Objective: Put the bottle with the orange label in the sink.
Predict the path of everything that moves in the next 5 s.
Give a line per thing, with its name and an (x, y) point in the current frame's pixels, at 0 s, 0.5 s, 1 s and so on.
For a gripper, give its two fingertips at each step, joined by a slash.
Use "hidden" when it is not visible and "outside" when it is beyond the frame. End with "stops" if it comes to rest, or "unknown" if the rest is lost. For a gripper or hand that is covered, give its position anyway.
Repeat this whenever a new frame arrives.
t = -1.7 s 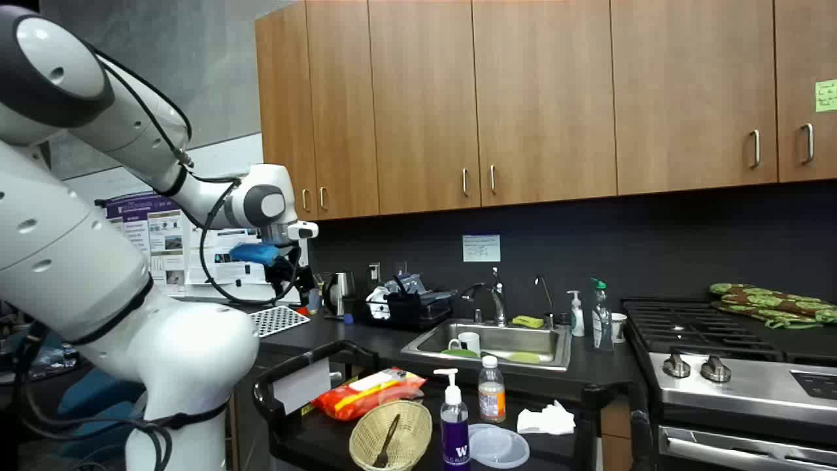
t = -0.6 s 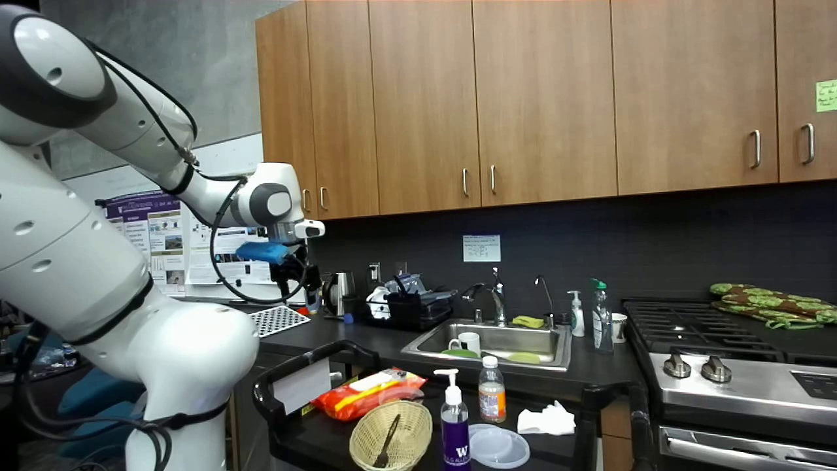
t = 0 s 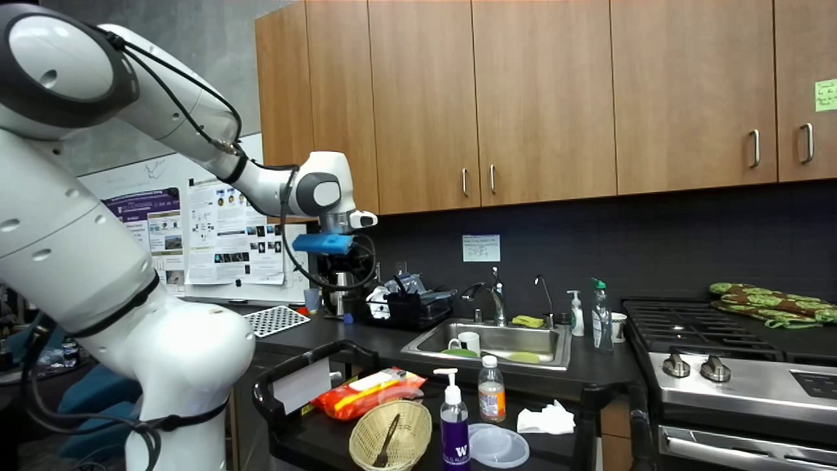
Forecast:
gripper: (365, 296)/(336, 293) (398, 283)/(370, 279) (422, 276)/(394, 275) (425, 274)/(397, 273) (425, 274)/(397, 274) (441, 274)/(411, 273) (476, 280)/(444, 279) (504, 298)/(469, 297) (507, 326)/(472, 323) (507, 346)/(472, 341) (518, 353)/(482, 349)

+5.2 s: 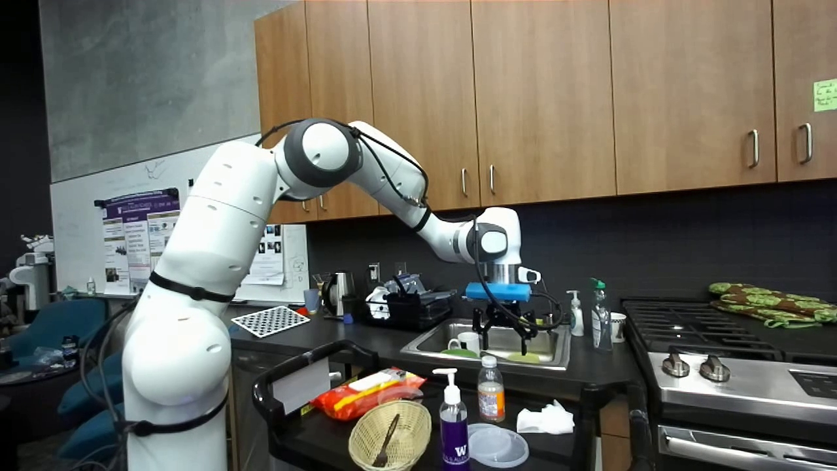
clear bottle with orange label: (492, 391) (492, 391) (492, 391) (492, 391) (492, 391) (492, 389) (508, 387) stops
gripper: (523, 354)/(488, 350) (511, 354)/(477, 348) (510, 358)/(476, 351) (509, 364)/(475, 356) (504, 369)/(472, 361) (493, 369)/(479, 366) (486, 361)/(485, 361) (497, 360)/(479, 356) (516, 345)/(481, 340) (522, 346)/(486, 341) (523, 357)/(487, 352)

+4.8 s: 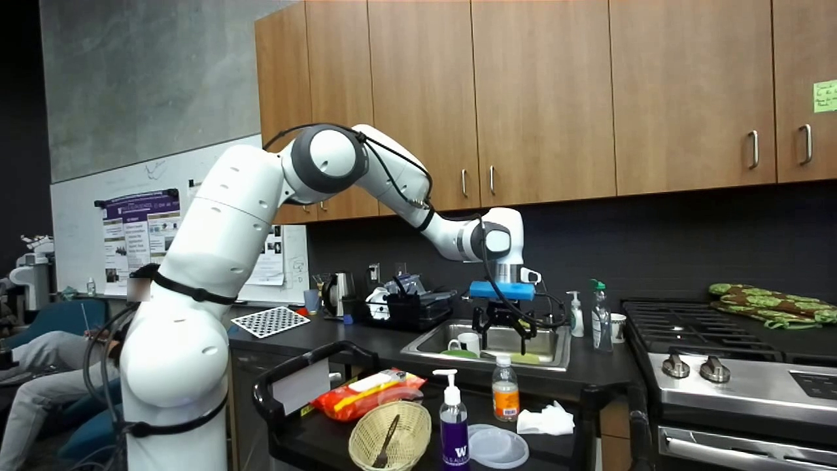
clear bottle with orange label: (505, 390) (505, 390) (506, 390) (506, 390) (502, 385) (483, 363) (451, 341) (423, 334) (424, 324) (432, 295) (441, 291)
gripper: (522, 353)/(486, 349) (523, 360)/(487, 354) (522, 364)/(488, 358) (514, 366)/(499, 363) (513, 363)/(498, 361) (495, 337)/(480, 335) (462, 313)/(447, 311) (438, 310)/(423, 306) (436, 304)/(420, 301) (435, 266)/(420, 267) (448, 265)/(434, 266)

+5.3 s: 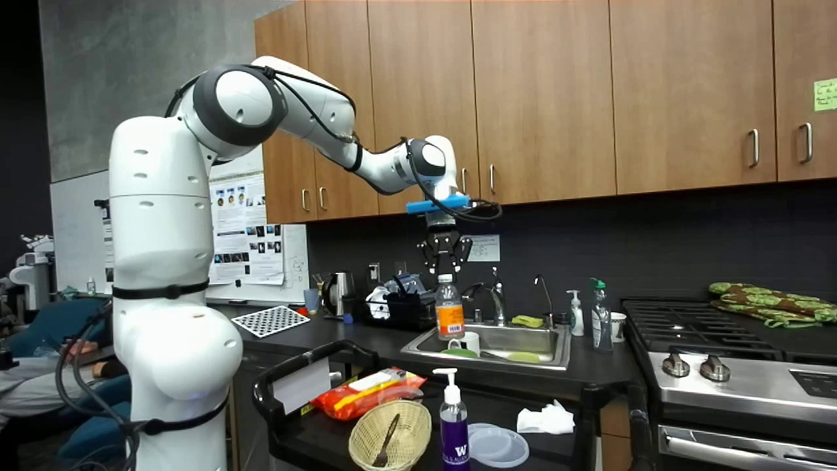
clear bottle with orange label: (449, 309) (456, 317) (462, 289) (458, 292) (437, 321) (414, 327) (419, 317) (450, 297) (464, 258) (461, 283) (430, 311)
gripper: (455, 285)/(440, 286) (461, 294)/(447, 295) (464, 263)/(451, 265) (460, 274)/(447, 276) (445, 300)/(430, 300) (426, 299)/(410, 298) (424, 304)/(408, 302) (455, 276)/(441, 277) (465, 239)/(452, 242) (465, 263)/(452, 265) (439, 287)/(425, 287)

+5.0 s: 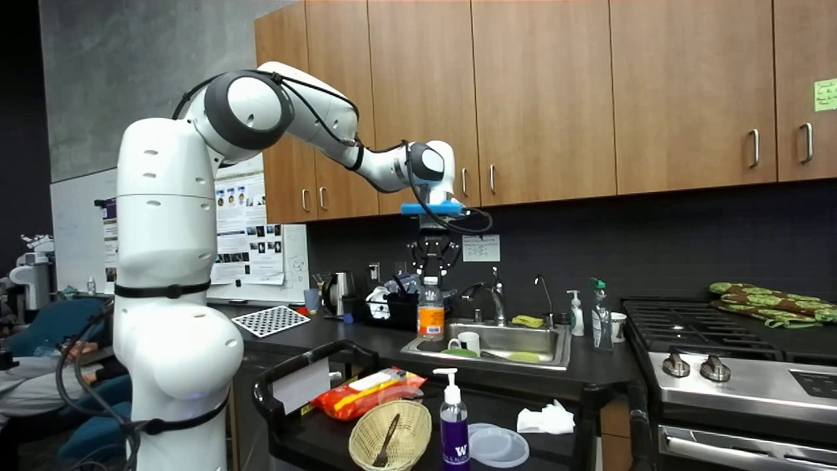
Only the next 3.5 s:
clear bottle with orange label: (430, 311) (410, 310) (427, 310) (459, 308) (460, 314) (457, 327) (458, 340) (459, 353)
gripper: (439, 287)/(425, 287) (416, 283)/(401, 281) (438, 292)/(424, 291) (466, 268)/(454, 270) (466, 250)/(448, 256) stops

